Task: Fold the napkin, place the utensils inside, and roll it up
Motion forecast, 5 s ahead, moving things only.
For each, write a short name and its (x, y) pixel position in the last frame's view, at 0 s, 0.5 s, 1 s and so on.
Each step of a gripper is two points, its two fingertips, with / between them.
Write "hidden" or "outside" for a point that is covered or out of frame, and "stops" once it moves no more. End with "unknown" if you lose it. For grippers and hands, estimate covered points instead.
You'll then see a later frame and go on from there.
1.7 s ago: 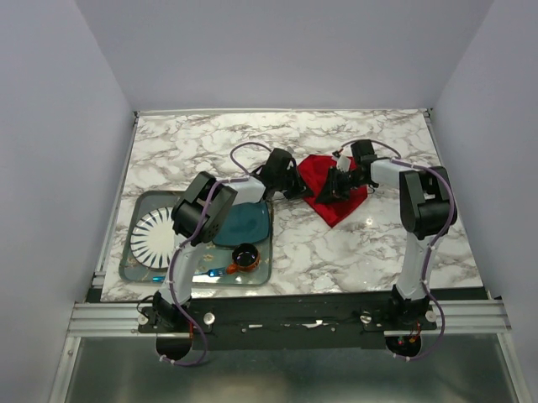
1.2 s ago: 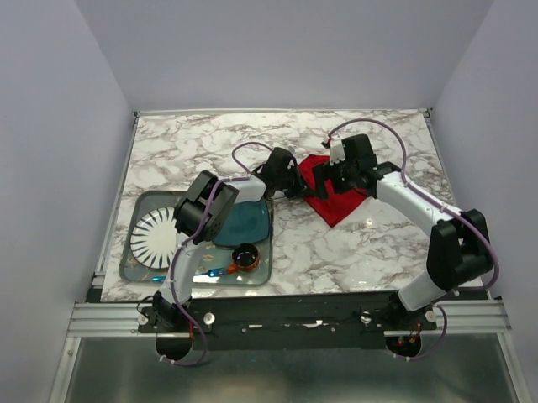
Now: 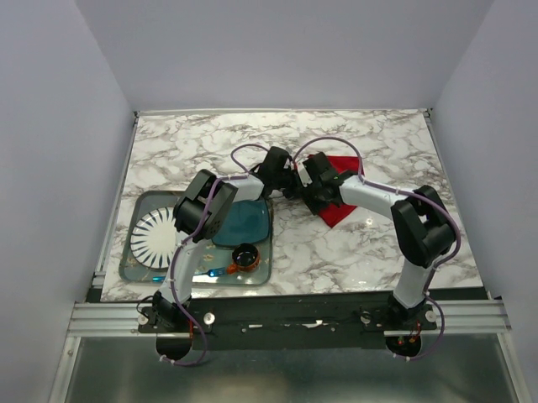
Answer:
red cloth napkin: (333, 187) (333, 187) (332, 188) (330, 190) (329, 194) (329, 197) (331, 197) (334, 196) stops
robot's left gripper: (312, 192)/(312, 192) (312, 192)/(312, 192) (311, 192)/(311, 192) (309, 192)/(310, 192) (293, 181)/(307, 176) (292, 198)/(308, 193) (295, 196)/(306, 191) (298, 192)/(303, 189) (300, 190)/(305, 188) stops
robot's right gripper: (312, 209)/(322, 201) (310, 208)/(321, 198) (310, 208)/(317, 203) (310, 208)/(310, 208) (303, 214)/(303, 214) (306, 214)/(306, 214) (309, 212)/(309, 212) (311, 210)/(312, 210) (310, 206)/(324, 204) (303, 209)/(319, 205) (305, 206)/(308, 206)

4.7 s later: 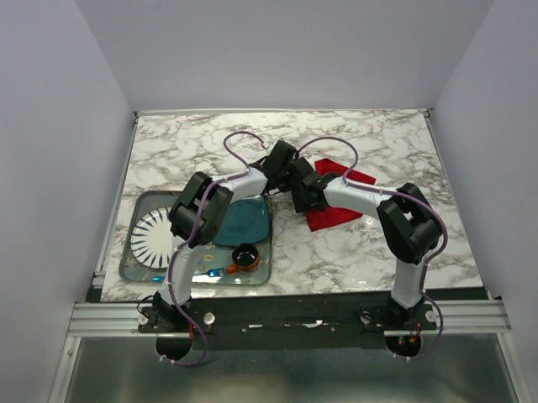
red cloth napkin: (337, 193) (333, 192) (327, 193) (325, 199) (327, 196) (328, 195) (330, 195) (332, 191) (331, 191) (331, 192) (329, 196)
robot's left gripper: (298, 187)/(302, 185) (296, 187)/(301, 185) (280, 192)/(298, 185) (291, 191)/(307, 182) (285, 194)/(293, 192) (304, 179)/(304, 179) (305, 188)/(305, 188) stops
robot's right gripper: (302, 207)/(313, 204) (307, 206)/(308, 206) (301, 209)/(301, 209) (305, 214)/(305, 214) (306, 211)/(306, 211) (308, 210)/(308, 210) (310, 209)/(310, 209) (319, 199)/(328, 198) (311, 209)/(325, 202) (308, 210)/(321, 202) (307, 211)/(311, 209)

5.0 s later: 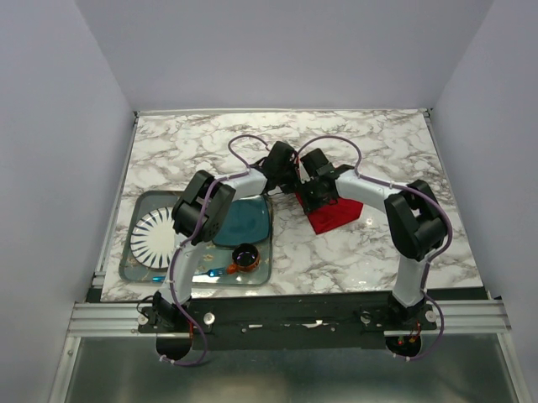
robot's left gripper: (305, 187)/(305, 187) (295, 183)/(305, 179) (285, 170)/(300, 166) (292, 192)/(306, 184) (294, 192)/(306, 182) (291, 198)/(304, 190) (305, 181)/(305, 181) (311, 186)/(311, 186) (314, 187)/(314, 187) (309, 187)/(309, 187) (308, 188)/(308, 188)
robot's right gripper: (307, 211)/(313, 209) (298, 211)/(299, 210) (308, 210)/(308, 210) (311, 211)/(311, 211) (310, 212)/(310, 212) (310, 211)/(310, 211) (312, 211)/(312, 211) (313, 209)/(313, 209) (314, 209)/(314, 210) (317, 204)/(326, 205) (318, 212)/(337, 196)

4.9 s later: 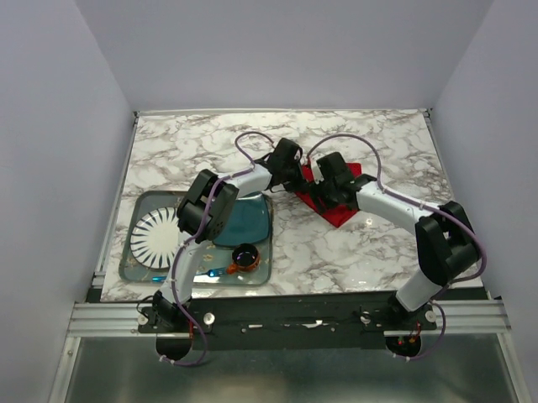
red cloth napkin: (332, 190) (329, 188) (326, 183) (323, 182) (324, 184) (324, 189) (330, 197) (334, 199) (331, 201) (328, 203) (324, 205)
robot's left gripper: (308, 188)/(308, 188) (306, 187)/(306, 187) (305, 187)/(305, 187) (303, 186)/(303, 186) (298, 183)/(300, 182) (276, 165)/(287, 160) (286, 192)/(302, 184) (292, 191)/(307, 184) (297, 185)/(304, 183) (298, 183)/(301, 182) (290, 185)/(294, 184)
robot's right gripper: (319, 206)/(336, 195) (311, 209)/(329, 191) (314, 205)/(324, 194) (315, 201)/(318, 198) (310, 201)/(312, 200) (305, 205)/(306, 205) (310, 208)/(311, 208) (315, 208)/(315, 208) (314, 207)/(314, 207) (314, 209)/(315, 210) (319, 195)/(321, 196)

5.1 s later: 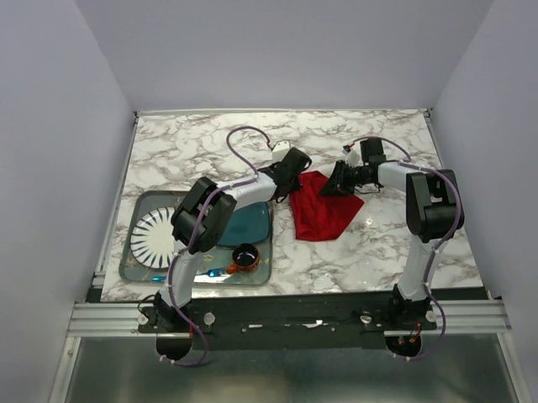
robot's right gripper: (319, 193)/(321, 194) (321, 185)/(322, 186) (321, 195)/(330, 197) (302, 226)/(312, 224) (303, 210)/(318, 206) (294, 219)/(303, 216) (288, 220)/(305, 216) (291, 219)/(306, 215) (288, 215)/(304, 210) (288, 213)/(300, 210) (298, 210)/(298, 210)

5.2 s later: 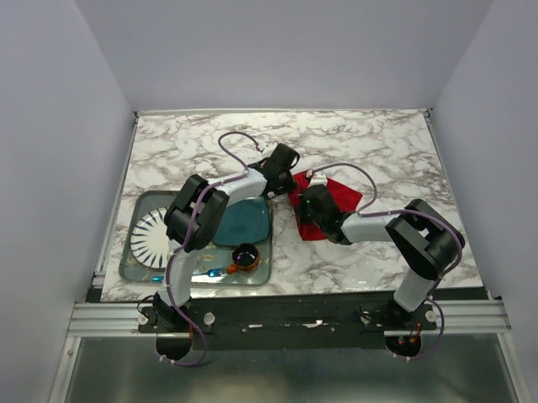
red cloth napkin: (324, 205) (325, 207) (326, 209) (327, 210) (329, 210) (330, 211) (330, 211) (330, 212) (329, 217) stops
robot's left gripper: (291, 190)/(294, 188) (284, 191)/(300, 187) (287, 185)/(308, 181) (291, 190)/(306, 194) (289, 196)/(308, 194) (291, 210)/(302, 200) (293, 205)/(301, 196) (298, 199)/(298, 199) (299, 202)/(299, 202) stops
robot's right gripper: (297, 210)/(297, 210) (296, 213)/(296, 213) (303, 221)/(303, 221) (308, 219)/(308, 219) (308, 219)/(308, 219) (309, 220)/(309, 220) (309, 220)/(309, 220) (309, 221)/(309, 221) (312, 214)/(322, 214) (297, 235)/(314, 228) (305, 225)/(307, 224)

